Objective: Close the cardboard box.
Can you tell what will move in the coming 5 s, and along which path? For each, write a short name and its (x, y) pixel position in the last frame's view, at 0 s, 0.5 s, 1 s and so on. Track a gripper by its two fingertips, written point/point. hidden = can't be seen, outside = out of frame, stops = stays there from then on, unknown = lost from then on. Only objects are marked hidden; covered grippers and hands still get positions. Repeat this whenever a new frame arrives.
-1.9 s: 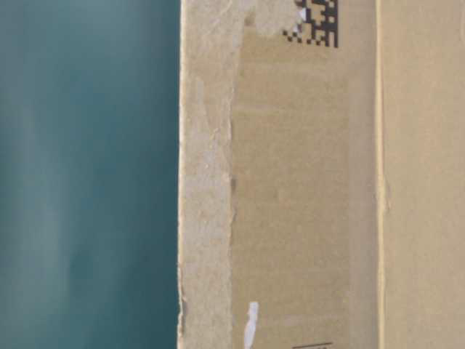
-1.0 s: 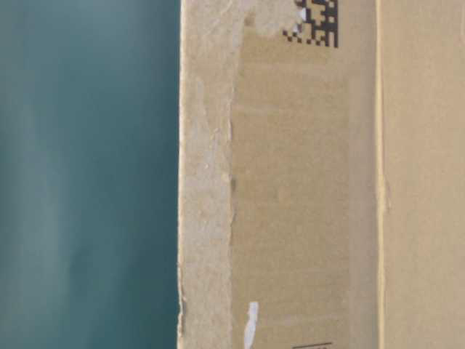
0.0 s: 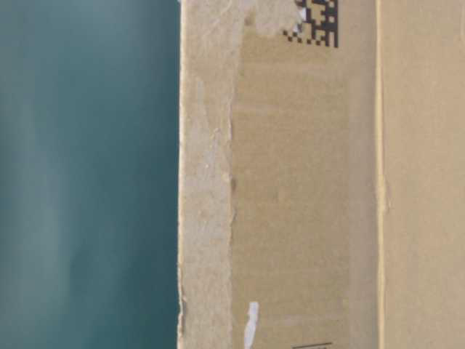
cardboard box: (323, 174) (323, 174) (323, 174) (323, 174) (323, 174) (323, 174) (323, 174) (323, 174) (323, 175) (343, 177) (363, 179)
left gripper: outside (270, 275)/(275, 278) (274, 243)/(278, 246) (275, 198)/(279, 201) (273, 157)/(278, 160) (282, 160)/(286, 163) (284, 161)/(288, 164) (285, 162)/(290, 165) stops
right gripper: (243, 47)/(248, 44) (265, 89)/(269, 85) (280, 101)/(285, 98) (285, 102)/(289, 98) (285, 102)/(289, 98) (280, 102)/(285, 98) outside outside outside outside (320, 60)/(329, 56)

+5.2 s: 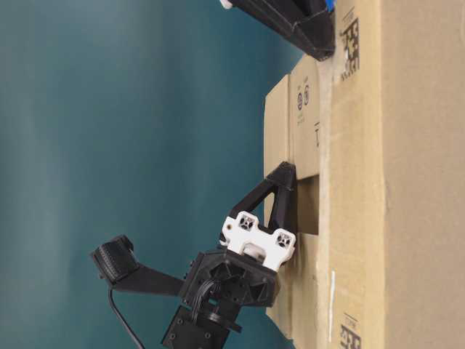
cardboard box: (371, 180) (364, 181) (358, 183) (354, 183) (354, 183) (346, 184) (338, 185) (371, 180) (381, 179) stops
left gripper: (287, 163)/(293, 166) (254, 179)/(259, 182) (221, 195)/(226, 198) (213, 205)/(217, 209) (241, 206)/(243, 211) (235, 198)/(238, 204) (224, 190)/(228, 197) (278, 199)/(281, 205) (302, 209)/(307, 215) (302, 213)/(307, 219) (300, 221)/(307, 227)
right gripper: (320, 60)/(329, 56) (320, 60)/(329, 57) (320, 61)/(329, 57) (319, 62)/(328, 58) (317, 64)/(326, 60) (317, 64)/(325, 60) (317, 64)/(325, 60) (317, 64)/(325, 60) (314, 66)/(323, 63) (308, 71)/(316, 67) (304, 73)/(312, 70)

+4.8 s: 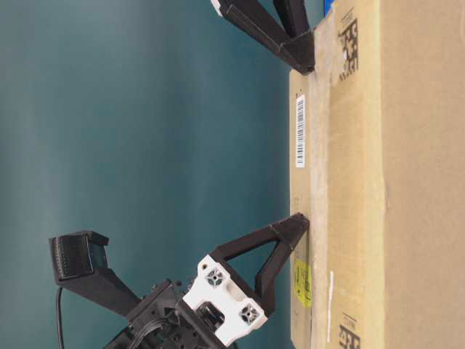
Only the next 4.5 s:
left gripper: (302, 215)/(307, 222) (294, 239)/(301, 246) (269, 307)/(280, 313) (294, 331)/(304, 336) (313, 333)/(321, 338) stops

